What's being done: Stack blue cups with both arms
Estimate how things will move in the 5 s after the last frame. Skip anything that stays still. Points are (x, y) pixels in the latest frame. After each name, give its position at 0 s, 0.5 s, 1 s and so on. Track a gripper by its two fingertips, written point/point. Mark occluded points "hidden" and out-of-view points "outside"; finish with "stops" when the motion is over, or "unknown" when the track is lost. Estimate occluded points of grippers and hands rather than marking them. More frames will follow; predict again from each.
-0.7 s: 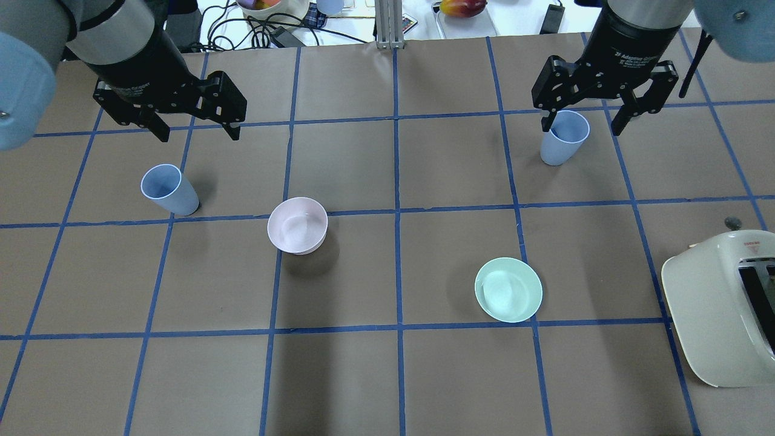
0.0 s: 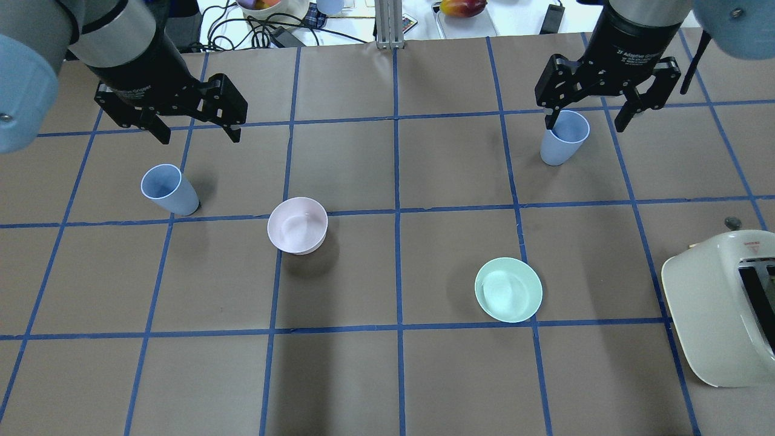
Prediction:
blue cup: (170, 190) (170, 190) (170, 190) (170, 190) (170, 190) (170, 191) (177, 184) (226, 143) (300, 139) (368, 168) (402, 178)
blue cup: (564, 137) (564, 137) (564, 137) (564, 137) (564, 137) (564, 137) (564, 137) (564, 137) (565, 132) (565, 125) (558, 118)
robot's left gripper: (171, 138)/(235, 136) (170, 139)/(235, 138) (172, 141)/(236, 139) (172, 143)/(230, 142) (153, 171)/(200, 164) (164, 185)/(198, 180) (186, 181)/(188, 181) (236, 130)/(239, 130) (343, 119)/(346, 118) (409, 163)/(411, 163) (401, 166)/(423, 164)
robot's right gripper: (550, 125)/(614, 128) (552, 121)/(616, 124) (552, 119)/(616, 122) (552, 116)/(615, 119) (577, 94)/(633, 94) (577, 103)/(623, 103) (566, 122)/(609, 124) (565, 133)/(607, 135) (581, 137)/(588, 138) (586, 126)/(589, 126) (579, 116)/(582, 116)

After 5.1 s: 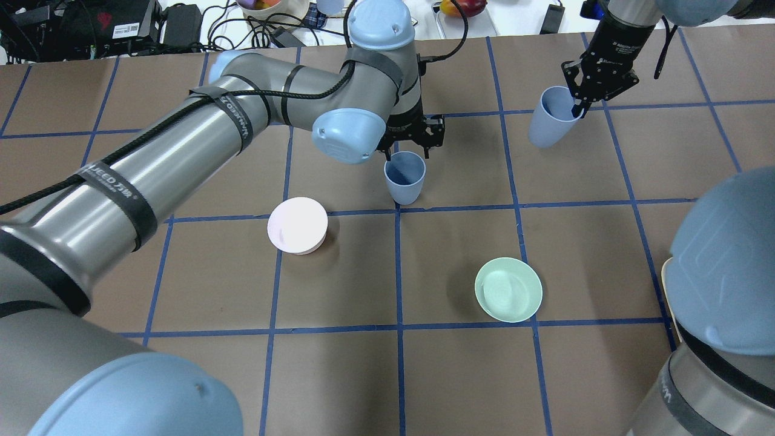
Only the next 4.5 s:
blue cup: (555, 116) (495, 112) (428, 124) (405, 140) (402, 149) (402, 151) (405, 160) stops
robot's left gripper: (390, 154)/(420, 152) (305, 125)/(361, 116) (237, 174)/(298, 165) (222, 146)/(282, 143) stops
robot's right gripper: (575, 115)/(577, 115) (521, 111)/(524, 111) (440, 128)/(443, 128) (425, 146)/(427, 146) (422, 149)/(424, 150) (421, 151)/(424, 152) (413, 134)/(445, 141) (459, 93)/(514, 97) (528, 96)/(588, 96) (548, 120)/(611, 120)

